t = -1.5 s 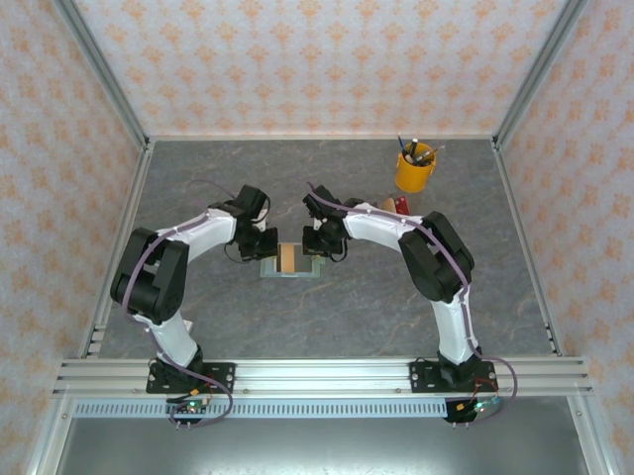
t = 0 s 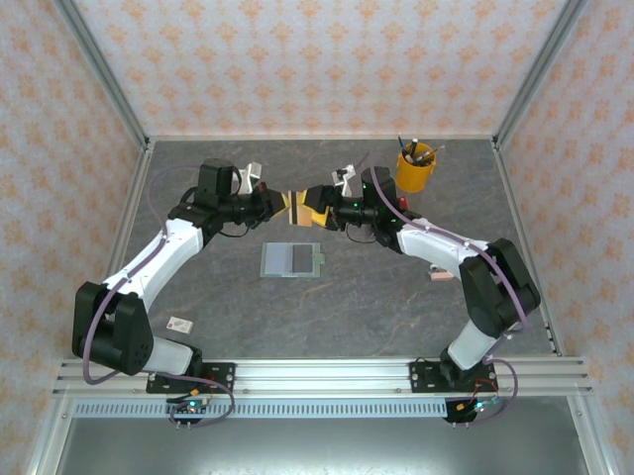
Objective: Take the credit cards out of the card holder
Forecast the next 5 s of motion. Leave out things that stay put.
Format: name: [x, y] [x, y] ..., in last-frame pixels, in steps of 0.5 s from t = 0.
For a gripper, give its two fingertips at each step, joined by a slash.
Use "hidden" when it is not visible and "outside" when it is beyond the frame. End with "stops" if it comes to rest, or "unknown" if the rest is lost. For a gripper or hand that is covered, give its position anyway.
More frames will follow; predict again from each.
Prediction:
orange credit card: [300, 208] [333, 210] [365, 211] [391, 213] stops
left gripper: [289, 202]/[286, 209] [273, 208]/[271, 216] [257, 215]/[256, 222] [244, 220]/[244, 228] [244, 222]/[244, 230] stops
right gripper: [299, 201]/[302, 206] [331, 204]/[335, 207] [364, 207]/[367, 208] [389, 210]/[393, 209] [390, 210]/[394, 209] [390, 210]/[394, 209] [389, 210]/[393, 209] [389, 210]/[394, 209] [389, 211]/[395, 210] stops

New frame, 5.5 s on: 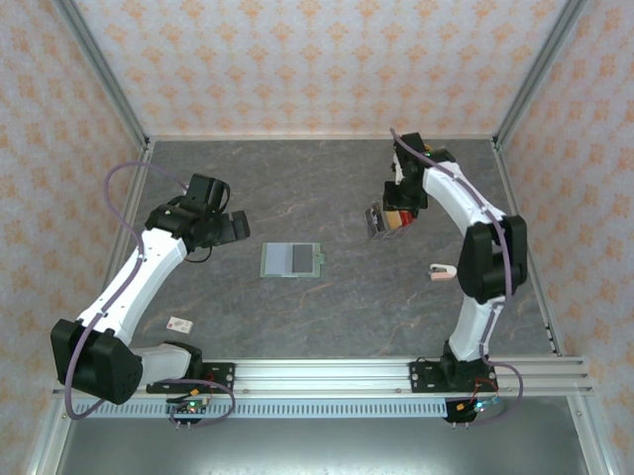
left gripper: [248, 225]/[248, 233] [260, 229]/[260, 237] [267, 234]/[266, 242] [271, 241]/[267, 249] [274, 249]/[268, 257] [273, 253]/[267, 259] [272, 257]/[265, 262] stops
right gripper: [390, 211]/[400, 210] [337, 234]/[344, 239] [294, 264]/[301, 270] [295, 263]/[302, 268] [299, 261]/[306, 265] [300, 261]/[307, 265] [301, 261]/[308, 265] [301, 261]/[308, 265] [297, 260]/[305, 264] [291, 256]/[300, 262] [287, 254]/[298, 260]

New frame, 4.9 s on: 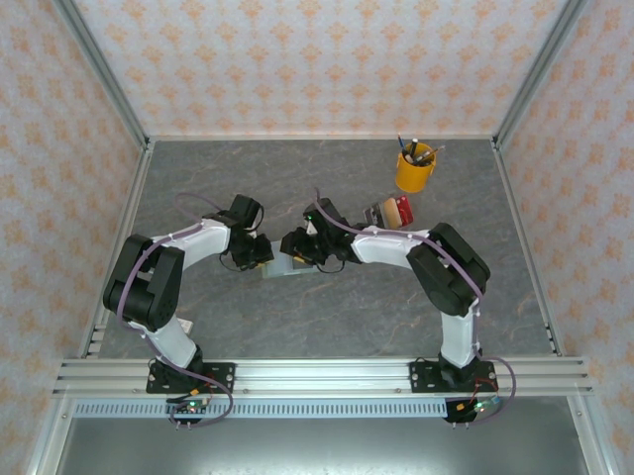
right gripper: [285, 253]/[296, 260] [295, 256]/[304, 261] [304, 259]/[313, 262] [303, 259]/[311, 262] [301, 259]/[310, 262] [297, 256]/[307, 261] [288, 255]/[302, 261] [279, 252]/[293, 259] [287, 257]/[297, 261] stops

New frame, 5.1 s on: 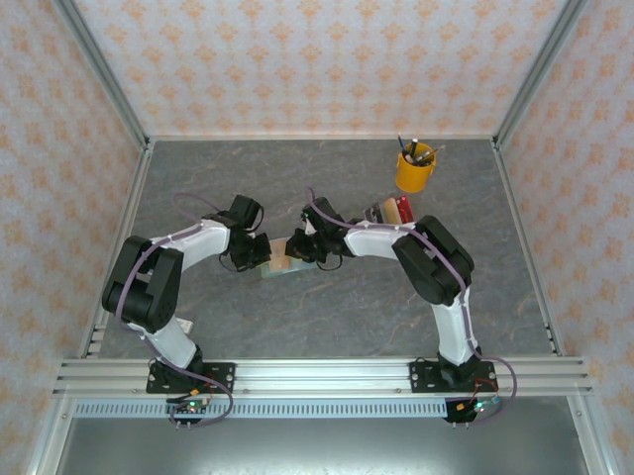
orange credit card: [279, 255] [279, 256] [279, 256] [280, 256] [281, 256] [282, 255] [284, 254] [287, 253] [300, 252] stops
left gripper: [269, 259]/[263, 264] [269, 257]/[263, 262] [265, 253]/[258, 258] [268, 252]/[260, 259] [274, 253]/[263, 260] [278, 254]/[268, 260] [282, 253]/[272, 258] [288, 251]/[278, 257] [307, 241]/[295, 248] [297, 242]/[287, 248] [290, 247]/[281, 253]
right gripper: [286, 254]/[296, 258] [286, 260]/[295, 263] [278, 261]/[287, 264] [282, 265]/[291, 267] [286, 264]/[295, 266] [289, 262]/[297, 265] [292, 261]/[300, 264] [296, 258]/[304, 262] [309, 245]/[315, 251] [306, 251]/[313, 256] [298, 250]/[305, 254]

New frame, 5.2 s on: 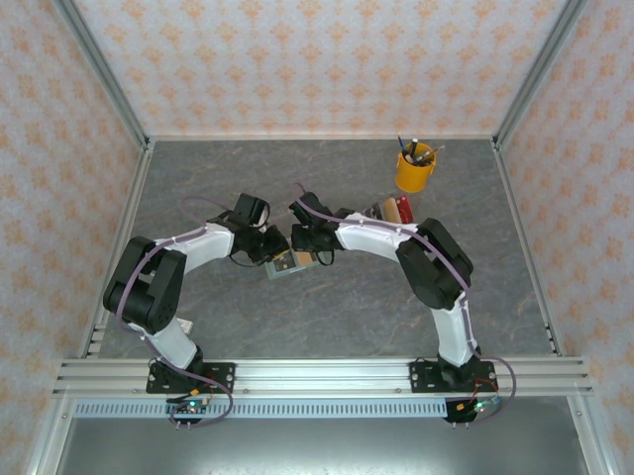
left gripper: [289, 249]/[280, 255] [279, 256]/[272, 261] [277, 256]/[270, 261] [270, 254]/[263, 259] [269, 258]/[263, 262] [269, 257]/[263, 262] [269, 256]/[263, 261] stops
right gripper: [294, 248]/[302, 251] [289, 252]/[298, 255] [287, 252]/[296, 255] [283, 253]/[292, 256] [281, 252]/[290, 255] [283, 251]/[290, 254] stops

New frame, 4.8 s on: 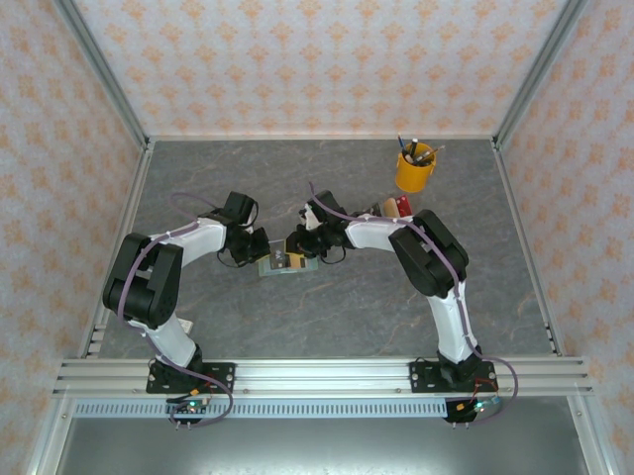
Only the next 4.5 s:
black credit card: [279, 254] [286, 250] [292, 246] [293, 232] [294, 218] [295, 208] [316, 206] [358, 208] [378, 214] [377, 216]
left gripper: [269, 254]/[263, 259] [273, 248]/[267, 253] [276, 242]/[271, 247] [281, 228]/[277, 234] [285, 214]/[283, 220] [290, 204]/[289, 210] [285, 205]/[284, 212] [265, 218]/[265, 226] [254, 227]/[254, 235] [254, 227]/[254, 235]
right gripper: [285, 250]/[290, 253] [291, 247]/[295, 250] [297, 243]/[299, 247] [298, 229]/[299, 233] [298, 214]/[299, 219] [297, 202]/[298, 207] [315, 198]/[316, 203] [357, 201]/[360, 203] [376, 209]/[380, 208] [374, 211]/[380, 210]

